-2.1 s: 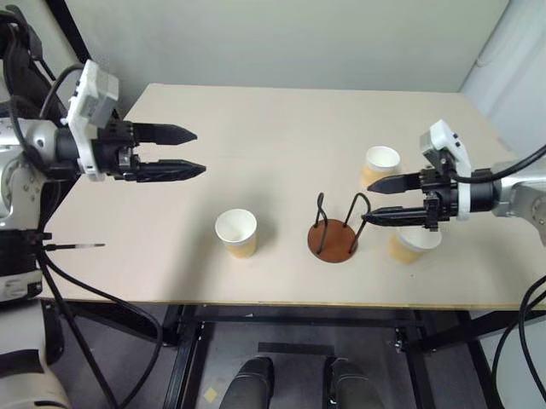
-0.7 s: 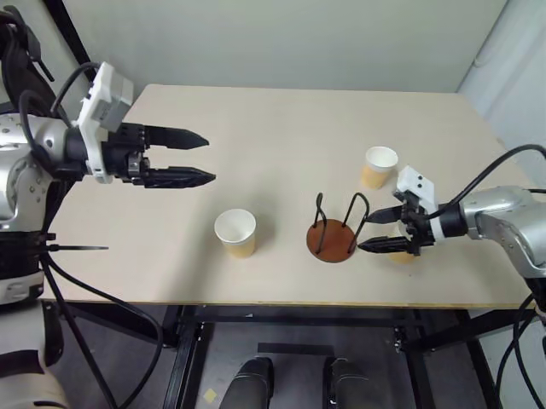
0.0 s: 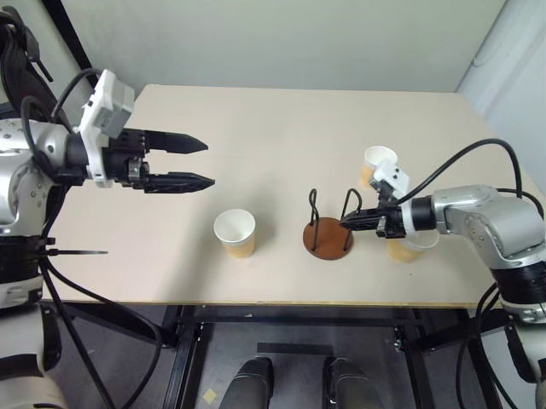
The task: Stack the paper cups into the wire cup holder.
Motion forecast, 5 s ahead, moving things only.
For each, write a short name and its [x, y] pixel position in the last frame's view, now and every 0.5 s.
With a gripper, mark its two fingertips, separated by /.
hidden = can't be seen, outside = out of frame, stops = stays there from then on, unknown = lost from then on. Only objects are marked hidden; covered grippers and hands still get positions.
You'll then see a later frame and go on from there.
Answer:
wire cup holder with wooden base: [330, 228] [323, 214] [320, 207] [318, 205] stops
tan and white paper cup: [377, 167] [377, 166] [376, 166] [374, 166] [372, 166] [373, 166] [373, 166] [368, 154] [341, 114] [328, 150] [324, 165]
left gripper: [208, 147]/[215, 181] [206, 147]/[213, 181] [204, 147]/[211, 181] [204, 147]/[211, 181] [199, 148]/[207, 181] [187, 146]/[195, 179] [180, 145]/[189, 178] [178, 144]/[188, 177] [174, 144]/[183, 176] [183, 148]/[190, 180] [184, 149]/[191, 180]
right gripper: [342, 218]/[340, 223] [334, 206]/[331, 210] [339, 199]/[333, 212] [360, 179]/[350, 201] [378, 154]/[368, 176] [371, 161]/[363, 177] [371, 164]/[368, 175] [367, 154]/[365, 164] [350, 118]/[346, 131] [337, 155]/[335, 166] [333, 166]/[334, 177]

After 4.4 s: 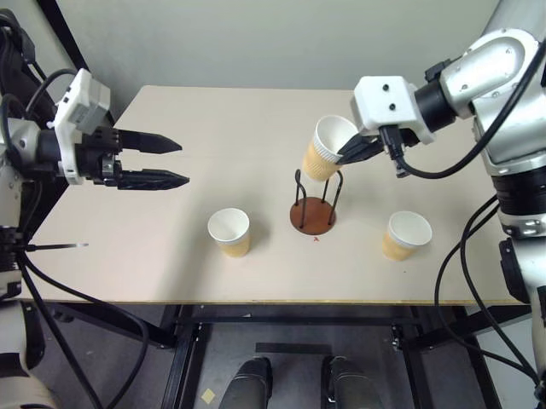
tan and white paper cup: [328, 147] [325, 162] [322, 176] [320, 197] [315, 197] [319, 199] stops
tan and white paper cup: [406, 235] [406, 235] [406, 235] [410, 237] [403, 234] [407, 238] [409, 239] [398, 239] [372, 139] [334, 146] [329, 162]
left gripper: [183, 148]/[190, 180] [183, 149]/[191, 180] [184, 149]/[192, 181] [195, 147]/[201, 180] [224, 147]/[225, 183] [219, 145]/[221, 181] [212, 146]/[214, 182] [192, 142]/[197, 177] [178, 141]/[184, 175] [183, 142]/[189, 176] [185, 142]/[191, 177]
right gripper: [338, 153]/[335, 164] [334, 164]/[334, 175] [329, 175]/[334, 186] [335, 161]/[346, 203] [402, 207]/[412, 250] [402, 216]/[413, 258] [400, 235]/[407, 256] [398, 242]/[398, 255] [380, 149]/[374, 161] [341, 156]/[338, 169] [335, 170]/[336, 182]

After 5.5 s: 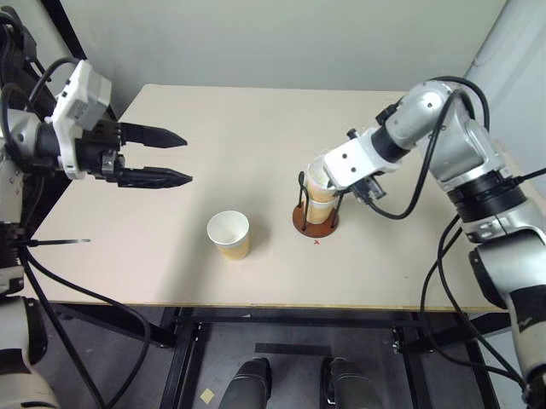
wire cup holder with wooden base: [318, 206] [321, 206] [316, 205] [316, 205] [317, 206] [316, 205] [317, 206] [317, 206] [317, 206] [321, 206] [331, 206]
tan and white paper cup: [320, 200] [322, 200] [317, 199] [317, 199] [319, 200] [318, 199] [320, 200] [320, 200] [320, 200] [322, 200] [333, 200]
tan and white paper cup: [325, 178] [324, 193] [319, 193] [319, 193] [321, 193] [320, 193] [322, 193] [322, 193] [322, 193] [324, 193] [335, 193]
tan and white paper cup: [229, 234] [231, 234] [228, 234] [228, 234] [229, 234] [228, 234] [228, 234] [229, 230] [236, 199] [260, 125] [300, 134]
left gripper: [188, 143]/[193, 178] [201, 160]/[204, 199] [201, 216]/[197, 257] [196, 226]/[193, 263] [213, 219]/[207, 257] [226, 216]/[218, 253] [230, 223]/[220, 259] [228, 232]/[229, 245] [227, 199]/[238, 214] [244, 120]/[261, 142] [289, 130]/[300, 150]
right gripper: [328, 184]/[334, 195] [302, 144]/[311, 186] [339, 135]/[345, 177] [339, 138]/[344, 180] [345, 134]/[349, 177] [347, 133]/[351, 176] [349, 131]/[352, 173] [353, 131]/[355, 173] [368, 134]/[370, 171] [368, 146]/[373, 184] [381, 133]/[381, 177]

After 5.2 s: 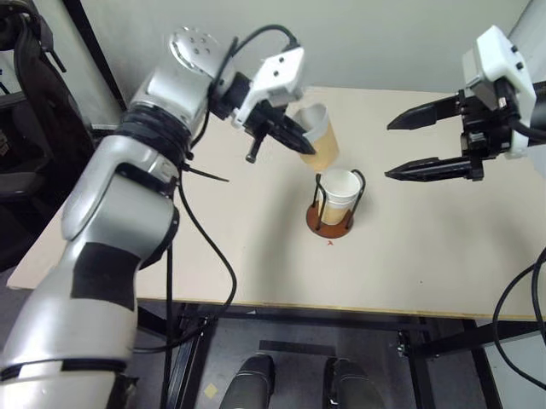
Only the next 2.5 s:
wire cup holder with wooden base: [334, 206] [342, 205] [345, 205] stops
tan and white paper cup: [337, 200] [346, 199] [349, 199] stops
tan and white paper cup: [339, 193] [348, 193] [351, 193] stops
tan and white paper cup: [316, 137] [332, 153] [339, 133] [351, 140] [353, 152] [353, 162]
left gripper: [307, 134]/[316, 153] [324, 150]/[331, 168] [332, 131]/[339, 150] [345, 140]/[350, 159] [349, 151]/[353, 169] [350, 162]/[353, 178]
right gripper: [386, 128]/[384, 174] [397, 128]/[392, 175] [398, 128]/[391, 173] [405, 133]/[397, 176] [433, 118]/[420, 161] [465, 96]/[448, 140]

